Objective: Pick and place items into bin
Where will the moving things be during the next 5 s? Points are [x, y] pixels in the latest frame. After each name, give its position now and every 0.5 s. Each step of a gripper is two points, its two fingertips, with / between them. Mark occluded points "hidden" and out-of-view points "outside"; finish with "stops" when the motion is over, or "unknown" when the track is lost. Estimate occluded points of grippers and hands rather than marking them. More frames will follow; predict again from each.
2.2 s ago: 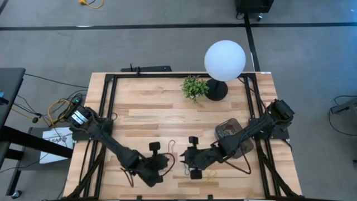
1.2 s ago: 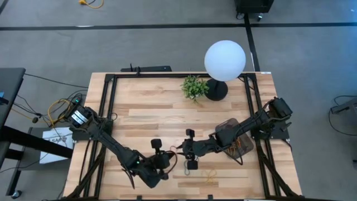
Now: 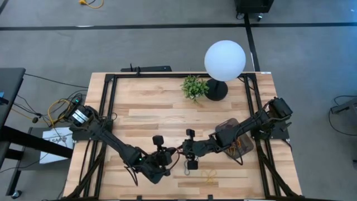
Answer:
red rubber band: [178, 151] [180, 151] [189, 141] [199, 130] hidden hidden hidden [228, 133] stops
robot's left gripper: [176, 149]/[176, 149] [176, 148]/[176, 149] [175, 147]/[176, 151] [171, 146]/[172, 150] [171, 147]/[172, 151] [171, 147]/[172, 151] [172, 147]/[173, 151] [175, 155]/[175, 160] [181, 160]/[181, 164] [186, 161]/[186, 165] [188, 159]/[188, 163]
robot's right gripper: [177, 153]/[177, 149] [179, 151]/[179, 150] [179, 137]/[179, 137] [204, 131]/[204, 131] [231, 132]/[231, 132] [237, 133]/[237, 133] [232, 134]/[235, 133] [224, 140]/[226, 139] [216, 143]/[218, 141] [202, 151]/[204, 148] [196, 152]/[197, 149]

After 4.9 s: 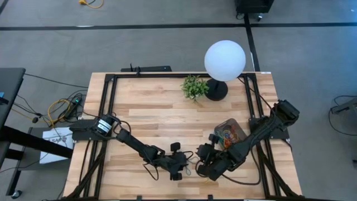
teal rubber band: [191, 165] [189, 166] [188, 159] [187, 152] [187, 152] [188, 152] hidden [226, 138] [225, 137] [223, 136] hidden
robot's left gripper: [188, 160]/[188, 164] [186, 160]/[186, 161] [181, 151]/[181, 151] [183, 150]/[183, 150] [184, 151]/[184, 151] [185, 150]/[185, 151] [181, 148]/[181, 152] [180, 146]/[181, 149] [180, 146]/[181, 150] [185, 156]/[186, 161] [187, 159]/[187, 163]
robot's right gripper: [196, 152]/[197, 149] [196, 153]/[197, 150] [190, 154]/[190, 151] [187, 152]/[188, 148] [186, 151]/[187, 148] [187, 150]/[187, 150] [206, 142]/[206, 141] [237, 141]/[237, 141] [237, 142]/[239, 141] [232, 143]/[234, 142] [236, 142]/[238, 141]

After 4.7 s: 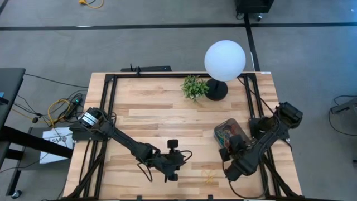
yellow rubber band: [209, 177] [209, 177] [209, 177] [209, 177] [209, 177] [209, 177] [209, 174] [207, 168] [203, 160] stops
robot's left gripper: [186, 157]/[186, 161] [190, 165]/[189, 169] [201, 179]/[200, 183] [204, 182]/[202, 186] [203, 180]/[201, 184] [201, 178]/[200, 178] [205, 171]/[205, 171] [201, 163]/[201, 163] [196, 154]/[196, 154] [203, 158]/[203, 158] [203, 158]/[203, 158]
robot's right gripper: [235, 144]/[237, 143] [233, 141]/[235, 140] [227, 136]/[229, 135] [222, 137]/[224, 136] [222, 137]/[224, 136] [222, 137]/[224, 136] [222, 138]/[223, 137] [211, 154]/[212, 152] [219, 159]/[220, 157] [210, 155]/[211, 153] [206, 157]/[206, 155]

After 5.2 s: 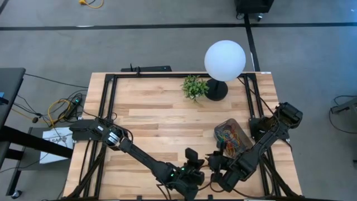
red rubber band: [228, 138] [228, 138] [228, 138] [228, 138] [228, 138] [229, 139] [230, 140] [230, 141] hidden [232, 145] [232, 145]
yellow rubber band: [205, 161] [205, 161] [206, 162] [204, 159] [227, 145] [228, 143] [231, 139] [234, 138] [233, 138] [233, 141] [233, 141]
robot's left gripper: [203, 160]/[203, 160] [203, 160]/[203, 160] [204, 160]/[204, 160] [201, 155]/[201, 158] [194, 151]/[194, 154] [184, 145]/[184, 148] [172, 140]/[172, 142] [167, 144]/[167, 146] [142, 137]/[142, 141] [118, 115]/[119, 119] [133, 134]/[133, 137]
robot's right gripper: [206, 157]/[206, 155] [206, 157]/[206, 155] [206, 158]/[206, 157] [206, 150]/[206, 150] [234, 137]/[234, 137] [249, 134]/[249, 134] [243, 138]/[245, 137] [239, 147]/[241, 145] [216, 145]/[217, 142] [227, 135]/[227, 132] [221, 147]/[219, 144]

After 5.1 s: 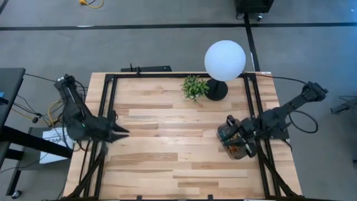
robot's left gripper: [131, 132]/[130, 135] [124, 126]/[123, 129] [129, 128]/[129, 131] [135, 127]/[134, 130] [137, 130]/[136, 132] stops
robot's right gripper: [223, 145]/[221, 142] [233, 144]/[231, 141] [236, 142]/[234, 139] stops

